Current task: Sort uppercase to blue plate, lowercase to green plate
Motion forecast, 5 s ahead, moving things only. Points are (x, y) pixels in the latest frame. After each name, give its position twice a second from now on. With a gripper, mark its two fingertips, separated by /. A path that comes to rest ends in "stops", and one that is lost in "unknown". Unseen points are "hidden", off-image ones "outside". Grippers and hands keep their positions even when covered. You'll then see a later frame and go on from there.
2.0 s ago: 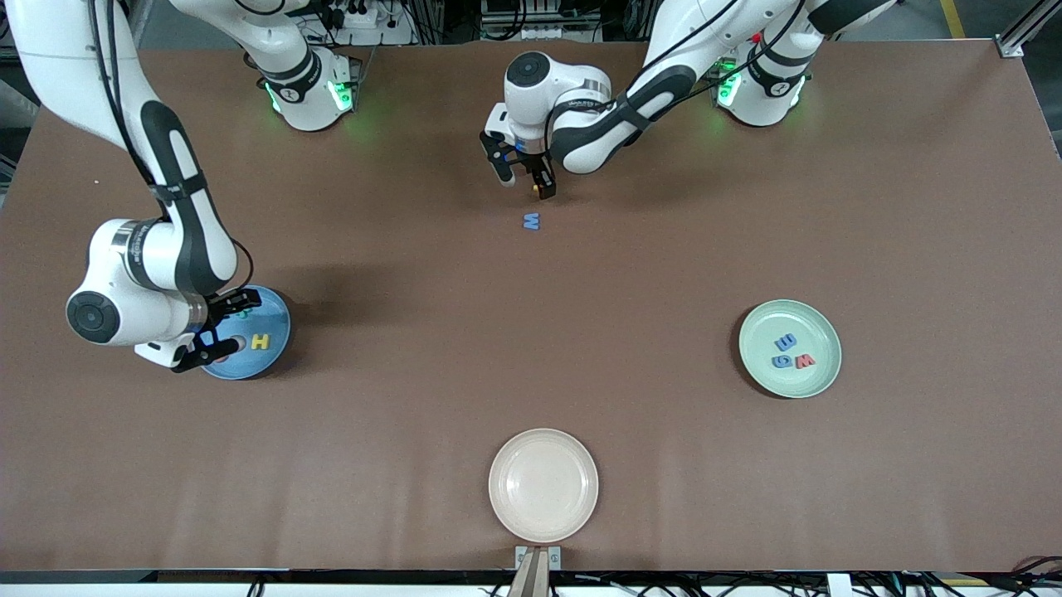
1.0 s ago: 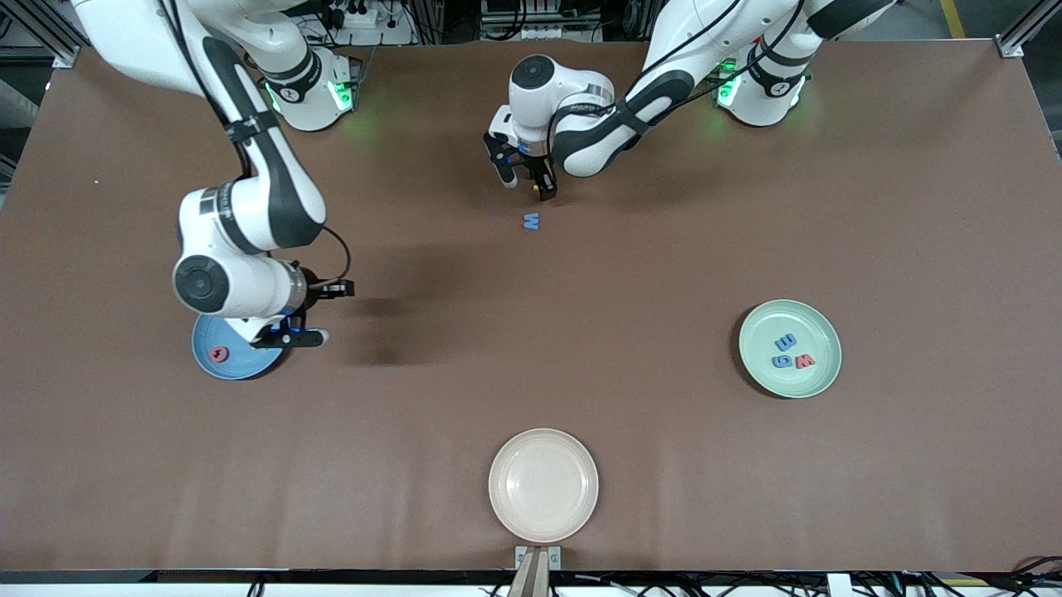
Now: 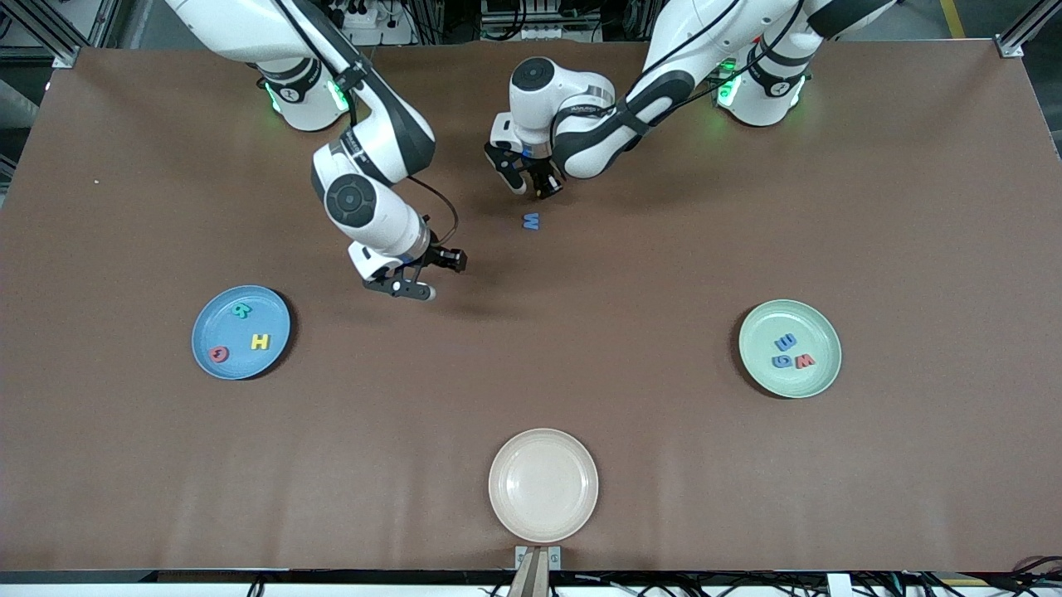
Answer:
robot's left gripper: (537, 187)/(543, 194) (586, 216)/(596, 222) (706, 286)/(719, 291) (805, 339)/(818, 340) (801, 354)/(836, 355) (828, 337)/(885, 335) (860, 303)/(927, 297) (877, 282)/(944, 269) (892, 274)/(959, 266) (873, 264)/(940, 259) (865, 257)/(931, 252)
robot's right gripper: (426, 263)/(456, 268) (455, 247)/(483, 254) (485, 217)/(514, 223) (504, 211)/(531, 217) (513, 214)/(539, 220) (513, 220)/(539, 225) (519, 221)/(544, 227) (520, 222)/(544, 227) (522, 223)/(538, 227) (524, 224)/(538, 226) (507, 245)/(522, 248)

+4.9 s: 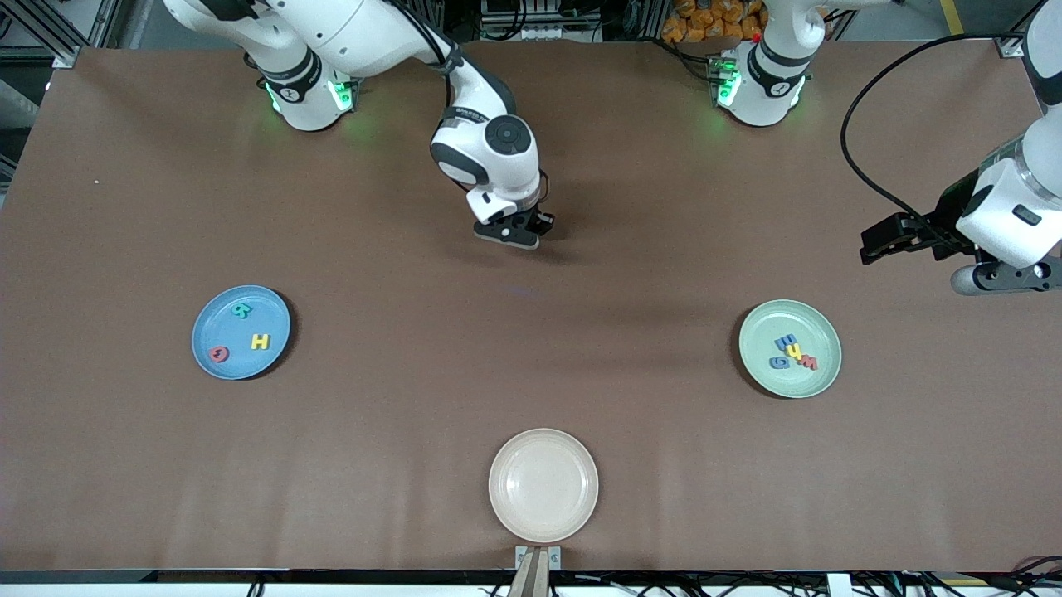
robot's left gripper: (865, 259)/(931, 255) (871, 244)/(937, 238) (880, 233)/(947, 228) (877, 233)/(945, 228) stops
robot's right gripper: (515, 234)/(529, 238) (470, 277)/(485, 280) (401, 317)/(417, 317) (328, 326)/(344, 322) (247, 328)/(263, 322) (225, 331)/(240, 323) (208, 337)/(223, 328) (198, 342)/(230, 323) (182, 330)/(221, 315) (126, 313)/(180, 299) (40, 285)/(109, 274)

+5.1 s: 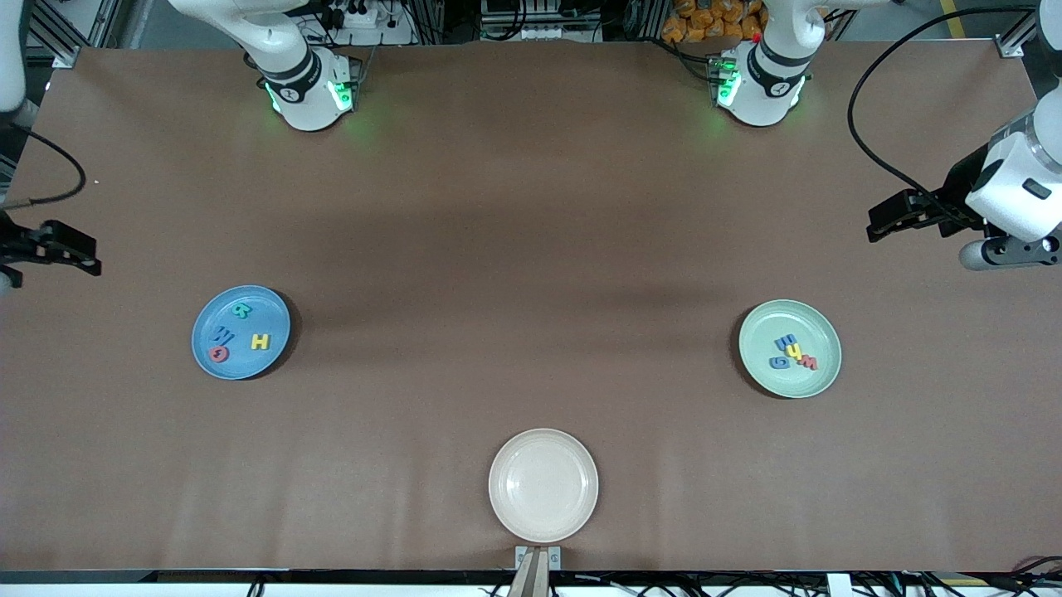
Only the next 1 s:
robot's right gripper: (28, 282)/(100, 271) (6, 254)/(83, 251) outside/(72, 239)

